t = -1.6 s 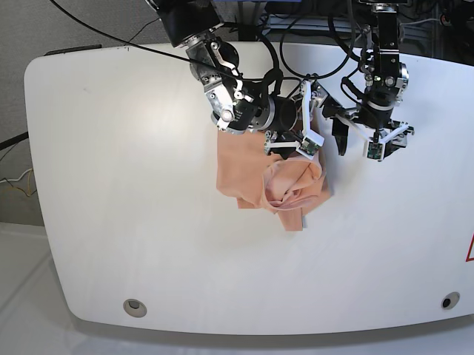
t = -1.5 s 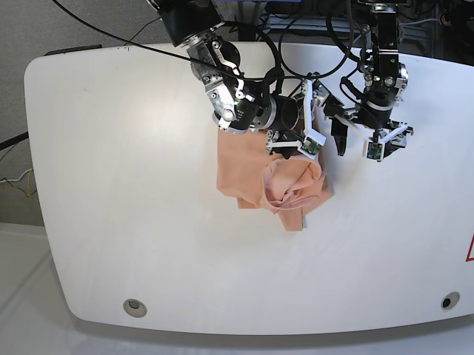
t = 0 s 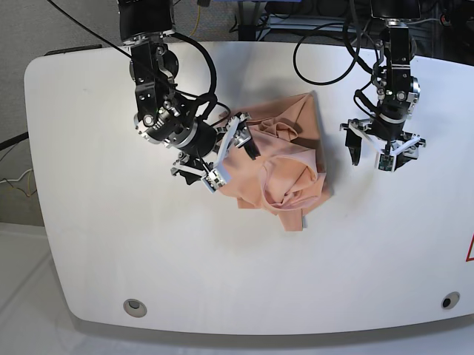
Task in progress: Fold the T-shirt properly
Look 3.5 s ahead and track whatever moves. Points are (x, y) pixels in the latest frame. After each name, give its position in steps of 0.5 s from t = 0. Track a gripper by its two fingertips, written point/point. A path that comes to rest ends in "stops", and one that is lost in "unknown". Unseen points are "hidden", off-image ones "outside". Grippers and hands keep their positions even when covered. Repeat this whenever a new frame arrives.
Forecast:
robot's left gripper: (390, 171)/(359, 165) (391, 171)/(359, 165) (391, 171)/(360, 165) (391, 170)/(360, 164) (398, 161)/(367, 156) (397, 160)/(366, 155) (396, 159)/(365, 154) (391, 157)/(360, 153)
robot's right gripper: (257, 156)/(229, 175) (233, 180)/(231, 180) (249, 181)/(248, 181) (288, 177)/(287, 177) (310, 168)/(310, 168) (313, 184)/(312, 185) (315, 193)/(314, 194) (282, 187)/(282, 187)

